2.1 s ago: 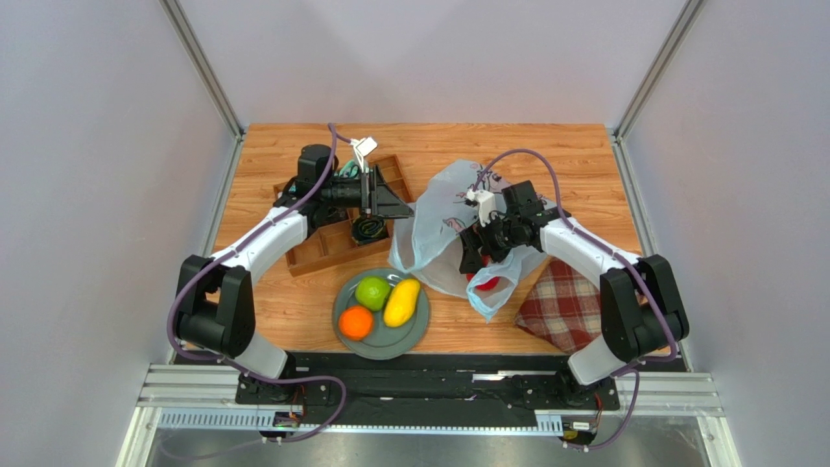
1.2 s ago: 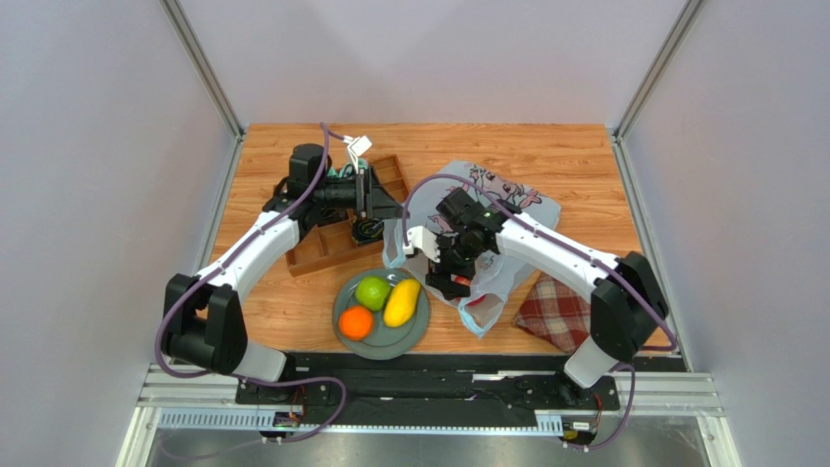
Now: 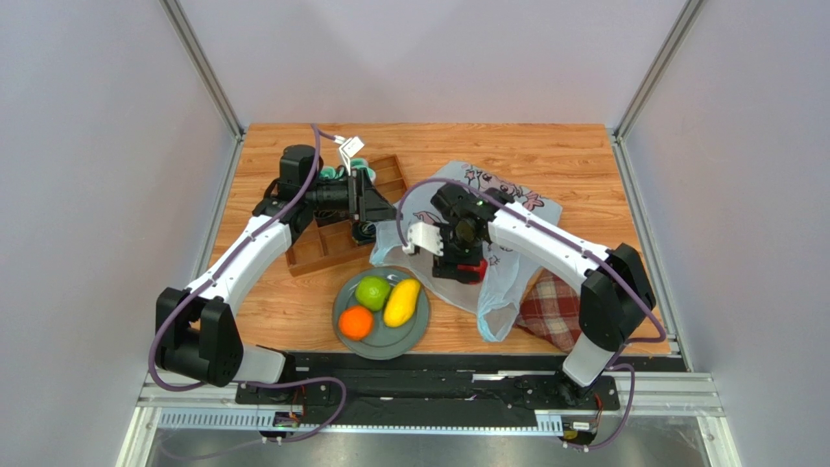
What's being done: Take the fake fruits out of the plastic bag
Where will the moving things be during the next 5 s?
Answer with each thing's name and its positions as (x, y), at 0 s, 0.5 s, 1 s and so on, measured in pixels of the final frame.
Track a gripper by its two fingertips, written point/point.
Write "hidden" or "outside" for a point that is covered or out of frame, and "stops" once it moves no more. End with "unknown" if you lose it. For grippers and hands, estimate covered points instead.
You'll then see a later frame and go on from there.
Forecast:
red apple: (472, 269) (445, 308) (426, 324) (415, 316) stops
robot's left gripper: (395, 213)/(402, 214) (359, 197)/(368, 203) (346, 227)/(355, 236) (343, 227)/(352, 234) (341, 223)/(352, 229) (365, 237)/(383, 259) (389, 245)/(389, 245) (420, 216)/(420, 216) (422, 225)/(422, 225) (430, 216)/(430, 216) (429, 211)/(429, 211)
robot's right gripper: (464, 282)/(464, 253) (439, 322)/(428, 292) (422, 335)/(413, 309) (410, 331)/(402, 297) (411, 307)/(408, 267) (452, 266)/(470, 243) (437, 256)/(454, 245) (449, 209)/(471, 202) (444, 210)/(467, 204) (453, 233)/(456, 230) (436, 216)/(438, 215)

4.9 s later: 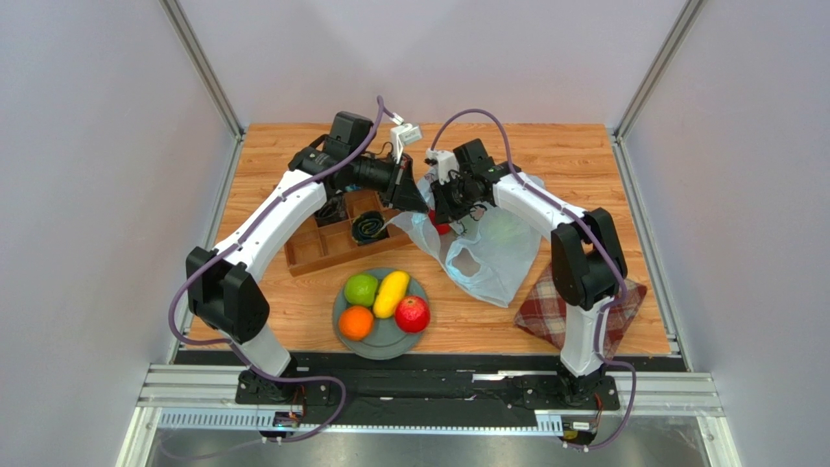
light blue plastic bag: (476, 237) (474, 233) (472, 227) (474, 227) (475, 226) (475, 227) (475, 227) (473, 229) (463, 231) (459, 243) (459, 256)
red fruit with yellow tip: (441, 222) (439, 222) (442, 226) (458, 244) (462, 248) (465, 251) (466, 250) (462, 235) (443, 262) (402, 307) (388, 336)
robot's left gripper: (430, 210)/(430, 210) (428, 214)/(428, 214) (428, 213)/(428, 213) (428, 214)/(428, 214) (426, 213)/(426, 213) (426, 214)/(426, 214) (426, 215)/(426, 215) (427, 216)/(427, 216) (420, 202)/(420, 202) (422, 198)/(422, 198) (411, 198)/(411, 198)
robot's right gripper: (436, 222)/(438, 221) (429, 208)/(445, 199) (432, 215)/(450, 202) (436, 242)/(459, 225) (454, 243)/(469, 219) (448, 250)/(455, 231) (462, 259)/(469, 234) (464, 245)/(470, 224) (453, 271)/(451, 242) (409, 318)/(399, 292) (395, 347)/(384, 322)

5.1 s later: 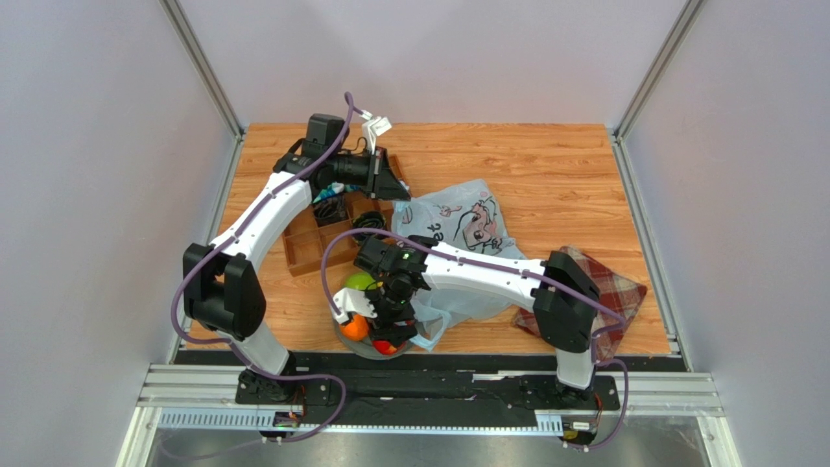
light blue plastic bag: (459, 257) (462, 255) (475, 239) (490, 220) (490, 234) (489, 232) (487, 228) (488, 231) (488, 227) (493, 223) (492, 214)
green pear: hidden hidden hidden (495, 245) (497, 254) (496, 249) (498, 239) hidden (515, 261) hidden hidden
robot's left gripper: (411, 198)/(411, 198) (411, 200)/(411, 200) (419, 186)/(419, 186) (449, 187)/(449, 187) (461, 210)/(461, 210) (456, 205)/(456, 205) (453, 211)/(453, 211) (450, 213)/(450, 213) (451, 190)/(451, 190) (456, 181)/(456, 181) (461, 161)/(461, 161)
robot's right gripper: (396, 345)/(385, 320) (400, 343)/(389, 307) (484, 303)/(487, 266) (533, 219)/(558, 190) (481, 250)/(486, 238) (482, 253)/(493, 228) (501, 256)/(511, 225) (507, 235)/(515, 223) (490, 232)/(498, 217) (488, 231)/(489, 229) (496, 203)/(496, 203)

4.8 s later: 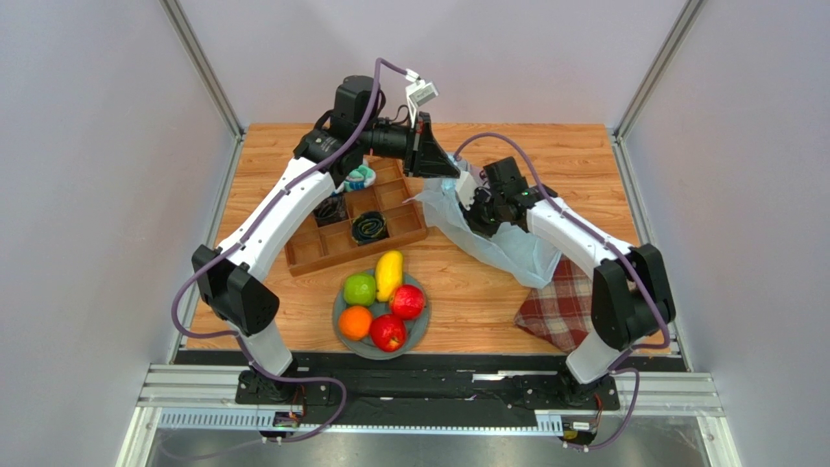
light blue plastic bag: (492, 222) (493, 201) (493, 208) (493, 201) (484, 180) (485, 172) (482, 173) (481, 172) (482, 171) (486, 169) (488, 167)
green pear: hidden (503, 191) (507, 202) (505, 204) (492, 182) (489, 179) (490, 189) (473, 257) (449, 273) (436, 267) (388, 266)
dark purple plum: hidden (476, 198) (480, 204) (476, 199) (476, 182) hidden (471, 178) stops
robot's left gripper: (460, 173)/(460, 173) (442, 171)/(442, 171) (449, 228)/(449, 228) (457, 211)/(457, 211) (460, 215)/(460, 215) (460, 218)/(460, 218) (466, 204)/(466, 204) (451, 173)/(451, 173) (446, 184)/(446, 184) (442, 184)/(442, 184) (436, 176)/(436, 176)
robot's right gripper: (473, 227)/(473, 227) (555, 160)/(555, 160) (517, 250)/(528, 242) (495, 220)/(522, 210) (481, 187)/(511, 186) (480, 174)/(498, 174) (483, 194)/(499, 190) (473, 288)/(476, 266) (452, 290)/(457, 270) (438, 285)/(445, 266) (398, 278)/(397, 253)

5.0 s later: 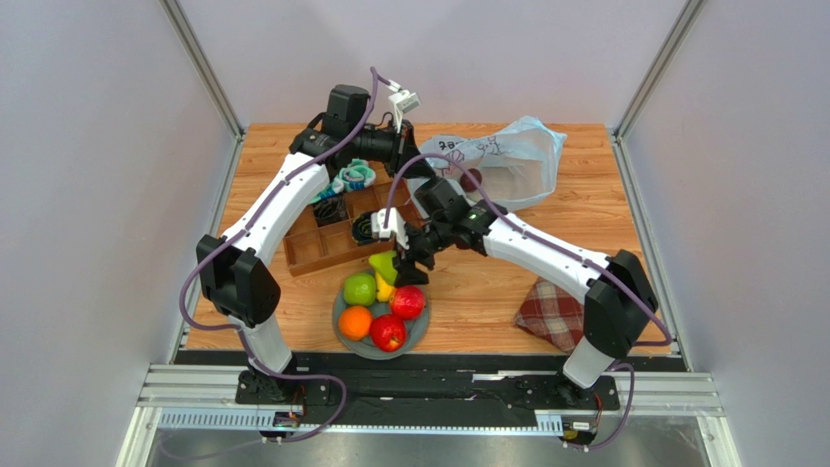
light blue plastic bag: (488, 167) (486, 169) (480, 177) (480, 208) (476, 213) (472, 187) (461, 176) (475, 189) (470, 179) (467, 175) (465, 174)
green pear: (386, 266) (374, 299) stops
dark purple plum: (472, 180) (473, 182) hidden hidden hidden hidden (457, 184) (478, 184) (462, 233) (408, 255) (413, 251)
robot's left gripper: (435, 174)/(435, 174) (424, 165)/(424, 165) (424, 175)/(424, 175) (421, 215)/(421, 215) (419, 219)/(419, 219) (431, 216)/(431, 216) (438, 223)/(438, 223) (441, 217)/(441, 217) (438, 177)/(438, 177) (415, 184)/(415, 184) (403, 180)/(403, 180)
robot's right gripper: (396, 283)/(394, 258) (397, 305)/(390, 271) (454, 194)/(473, 163) (481, 268)/(495, 255) (478, 220)/(495, 210) (476, 189)/(501, 179) (442, 185)/(460, 177) (462, 183)/(476, 176) (444, 234)/(450, 219) (393, 258)/(397, 246) (395, 252)/(404, 241)

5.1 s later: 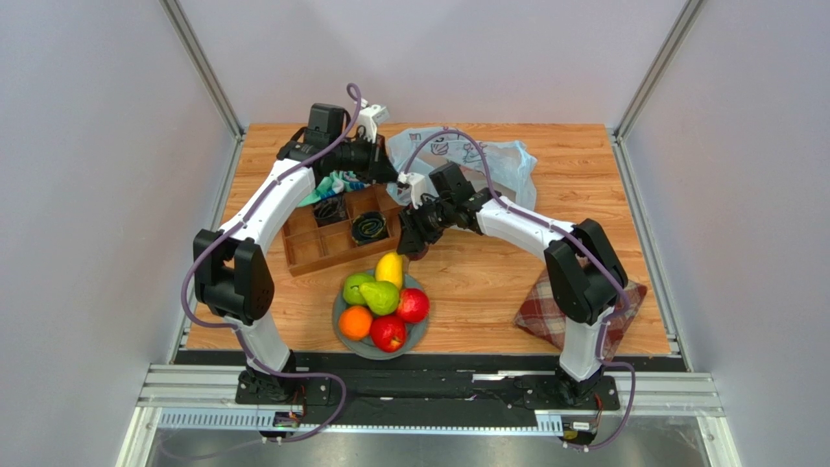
light blue plastic bag: (464, 174) (467, 179) (464, 182) (463, 182) (463, 182) (463, 182) (465, 187) (464, 191) (461, 195) (456, 188) (467, 179)
dark purple plum: (415, 250) (436, 261) (423, 274) (419, 276) (415, 279) (409, 287) stops
green grape bunch: hidden hidden (451, 196) (451, 197) (448, 196) (447, 196) (447, 196) (447, 197) (453, 205) (453, 203) (468, 188)
robot's left gripper: (404, 180)/(404, 180) (433, 162)/(433, 162) (429, 172)/(429, 172) (428, 173)/(428, 173) (427, 177)/(427, 177) (427, 177)/(427, 177) (431, 171)/(431, 171) (437, 192)/(437, 192) (433, 224)/(433, 224) (433, 226)/(433, 226) (438, 180)/(438, 180)
robot's right gripper: (399, 251)/(410, 241) (417, 262)/(430, 252) (404, 277)/(417, 270) (394, 286)/(416, 275) (398, 278)/(417, 272) (393, 280)/(411, 274) (437, 246)/(450, 230) (455, 205)/(469, 202) (439, 204)/(467, 202) (443, 204)/(453, 201) (470, 184)/(475, 182)

